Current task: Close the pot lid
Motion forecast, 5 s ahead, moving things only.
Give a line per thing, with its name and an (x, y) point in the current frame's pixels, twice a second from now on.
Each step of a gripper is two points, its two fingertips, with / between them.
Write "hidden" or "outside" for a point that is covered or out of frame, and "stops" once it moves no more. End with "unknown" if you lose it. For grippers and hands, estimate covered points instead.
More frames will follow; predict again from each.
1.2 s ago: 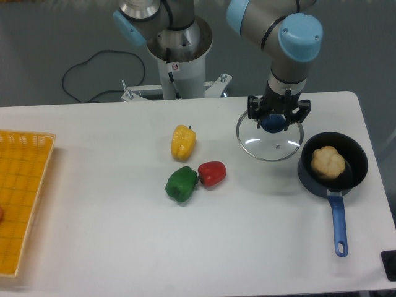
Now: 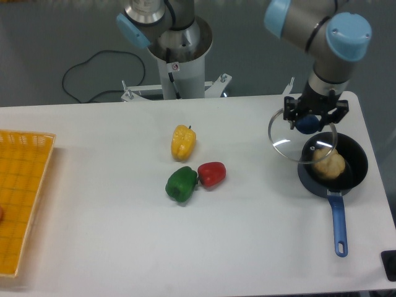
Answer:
glass pot lid with blue knob: (303, 135) (323, 144) (338, 150) (348, 156) (344, 159) (340, 160) (337, 160) stops
gripper: (313, 128)/(299, 126) (333, 139)/(319, 138) (354, 145)/(340, 144) (361, 150)/(347, 149) (355, 155)/(341, 154) (351, 156)/(337, 154) (348, 157)/(335, 156) stops

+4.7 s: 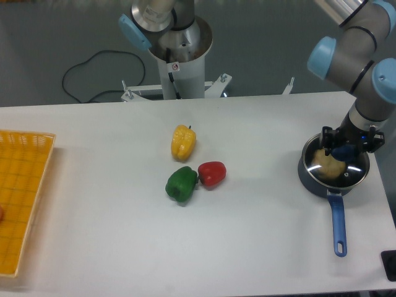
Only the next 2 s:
gripper: (347, 156)/(333, 154) (347, 156)/(332, 154) (349, 156)/(331, 154) (351, 157)/(328, 155) (361, 154)/(325, 149)

